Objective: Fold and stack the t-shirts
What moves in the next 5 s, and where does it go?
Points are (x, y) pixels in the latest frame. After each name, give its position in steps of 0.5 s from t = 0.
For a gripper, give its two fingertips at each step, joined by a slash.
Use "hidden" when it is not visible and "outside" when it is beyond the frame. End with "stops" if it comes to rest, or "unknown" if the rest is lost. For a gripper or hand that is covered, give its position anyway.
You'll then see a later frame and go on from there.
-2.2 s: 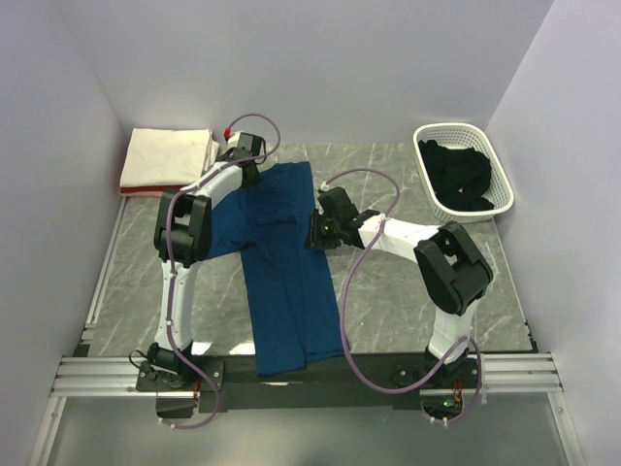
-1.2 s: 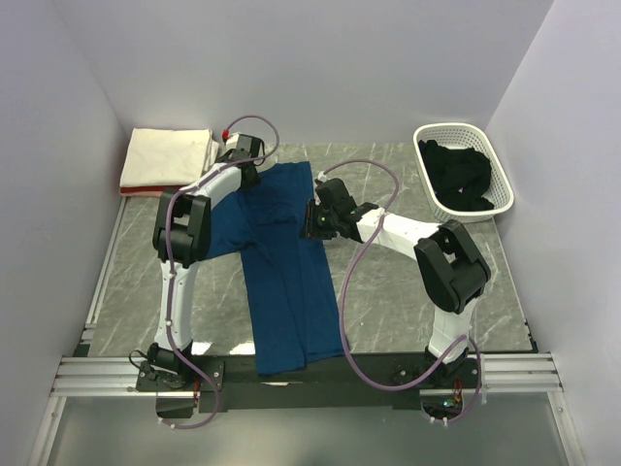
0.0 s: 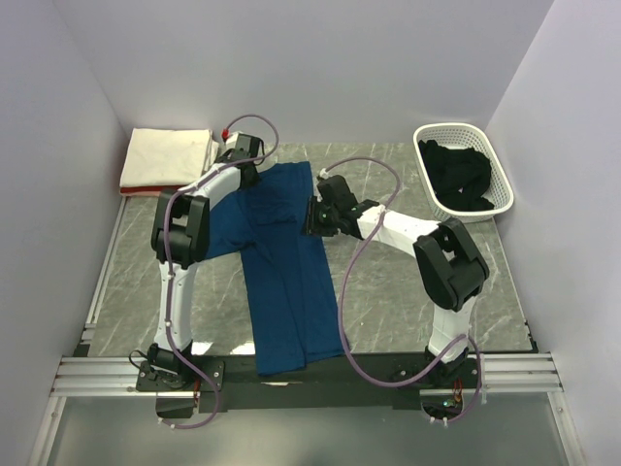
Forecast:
robot's left gripper: (248, 184)/(248, 184) (247, 174)/(247, 174) (247, 173)/(247, 173) (247, 171)/(247, 171) (244, 166)/(244, 166) stops
robot's right gripper: (302, 232)/(310, 233) (299, 223)/(309, 224) (297, 222)/(304, 222) (299, 221)/(299, 221) (301, 224)/(301, 224) (294, 223)/(297, 222) (289, 226)/(294, 225) (292, 224)/(292, 224) stops

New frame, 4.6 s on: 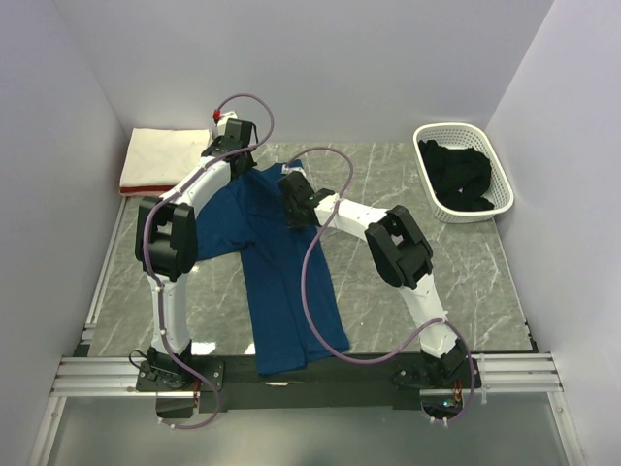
robot's left gripper: (243, 166)/(243, 166) (243, 166)/(243, 166) (241, 166)/(241, 166) (233, 171)/(233, 171) (231, 175)/(231, 175) (227, 174)/(227, 174) (228, 180)/(229, 180) (228, 190)/(230, 189) stops
robot's right gripper: (291, 223)/(291, 223) (294, 222)/(294, 222) (290, 219)/(290, 219) (285, 223)/(285, 223) (284, 224)/(284, 224) (281, 223)/(281, 223) (278, 230)/(293, 227) (294, 283)/(304, 280) (297, 329)/(307, 324) (301, 343)/(311, 339) (308, 347)/(316, 344)

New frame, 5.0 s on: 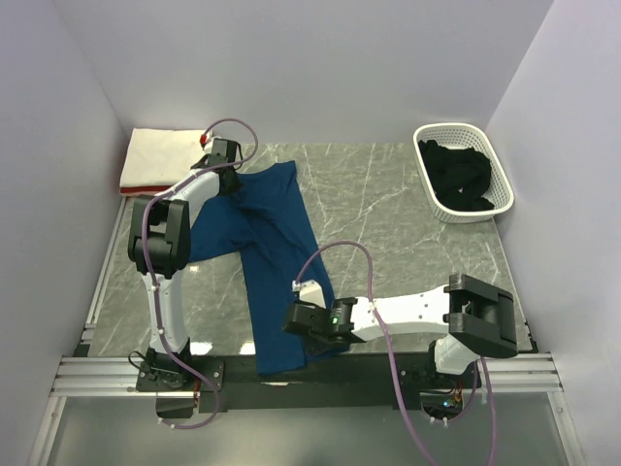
robot's left gripper: (230, 191)/(231, 190) (230, 191)/(231, 190) (229, 191)/(230, 190) (228, 190)/(229, 190) (228, 191)/(229, 190) (226, 192)/(232, 189) (226, 191)/(237, 187) (168, 219)/(179, 203) (174, 270)/(181, 252) (178, 264)/(182, 249) (180, 256)/(180, 256)
robot's right gripper: (308, 347)/(315, 344) (314, 345)/(314, 345) (319, 345)/(319, 345) (319, 349)/(319, 349) (302, 359)/(315, 352) (305, 311)/(319, 308) (282, 262)/(294, 260) (233, 239)/(246, 233) (219, 239)/(232, 231) (211, 240)/(224, 232) (216, 241)/(219, 239)

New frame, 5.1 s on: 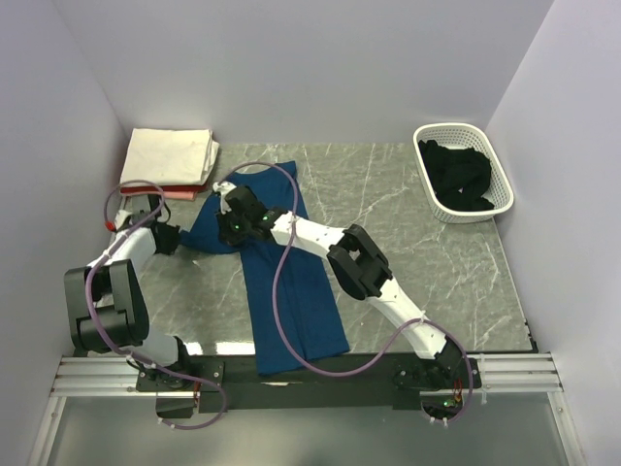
blue t-shirt: (274, 264) (277, 264) (281, 264) (284, 266) stops
robot's left gripper: (177, 243)/(177, 243) (184, 190)/(184, 190) (228, 165)/(228, 165) (266, 157)/(266, 157) (285, 162)/(285, 162) (295, 164)/(295, 164) (288, 170)/(288, 170) (274, 184)/(274, 184) (261, 189)/(262, 188) (248, 179)/(249, 178) (245, 188)/(245, 188)
robot's right gripper: (221, 239)/(221, 239) (231, 204)/(231, 204) (263, 206)/(263, 206) (287, 205)/(287, 205) (299, 213)/(299, 213) (301, 216)/(301, 216) (301, 219)/(301, 219) (296, 227)/(296, 227) (295, 233)/(299, 234) (295, 231)/(302, 233) (272, 201)/(277, 202)

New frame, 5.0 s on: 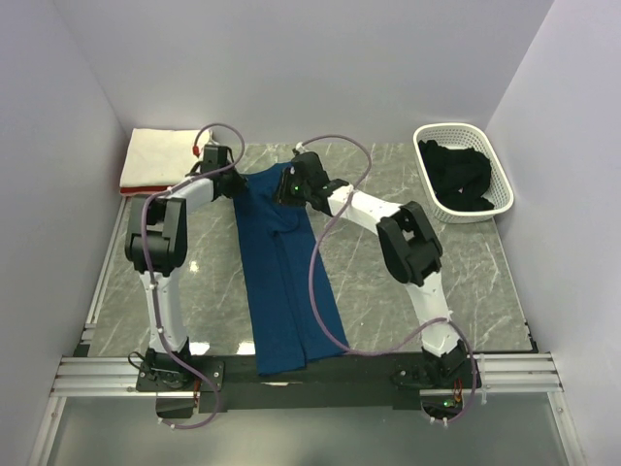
blue t-shirt: (286, 266) (284, 263) (282, 259) (282, 259) (282, 259) (282, 259) (282, 259) (282, 258) (279, 246) (277, 228) (277, 222)
robot's left gripper: (246, 186)/(246, 186) (247, 181)/(248, 180) (252, 164)/(260, 157) (237, 189)/(244, 181) (233, 291)/(240, 283) (240, 342)/(250, 334) (243, 354)/(253, 346) (251, 352)/(254, 350) (258, 310)/(258, 310) (246, 255)/(246, 255) (242, 236)/(242, 236)
robot's right gripper: (272, 201)/(277, 202) (281, 199)/(285, 201) (285, 190)/(292, 194) (305, 199)/(314, 203) (338, 304)/(347, 307) (336, 337)/(344, 338) (333, 341)/(340, 343) (331, 342)/(333, 343) (322, 308)/(322, 308) (309, 246)/(309, 246) (305, 227)/(305, 227)

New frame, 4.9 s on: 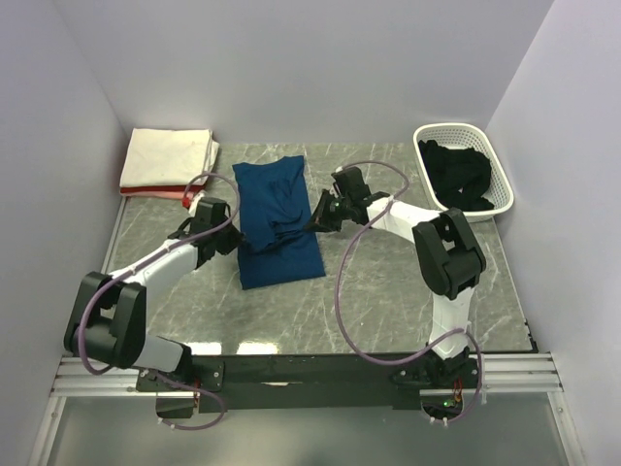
blue t-shirt: (277, 222) (277, 218) (277, 218) (277, 218) (277, 218) (277, 216) (278, 216) (278, 216) (278, 216) (281, 219) (302, 241)
robot's left gripper: (243, 238)/(243, 238) (245, 223)/(245, 223) (233, 220)/(245, 209) (253, 229)/(253, 229) (268, 228)/(268, 228) (264, 216)/(264, 216) (254, 200)/(260, 195) (238, 266)/(245, 258) (242, 275)/(250, 267) (251, 273)/(252, 273) (273, 299)/(273, 299)
robot's right gripper: (305, 228)/(305, 228) (309, 221)/(309, 221) (307, 215)/(314, 220) (297, 215)/(306, 217) (280, 227)/(288, 229) (281, 220)/(290, 222) (294, 217)/(308, 220) (325, 252)/(336, 255) (318, 257)/(329, 260) (320, 262)/(320, 262) (344, 302)/(344, 302)

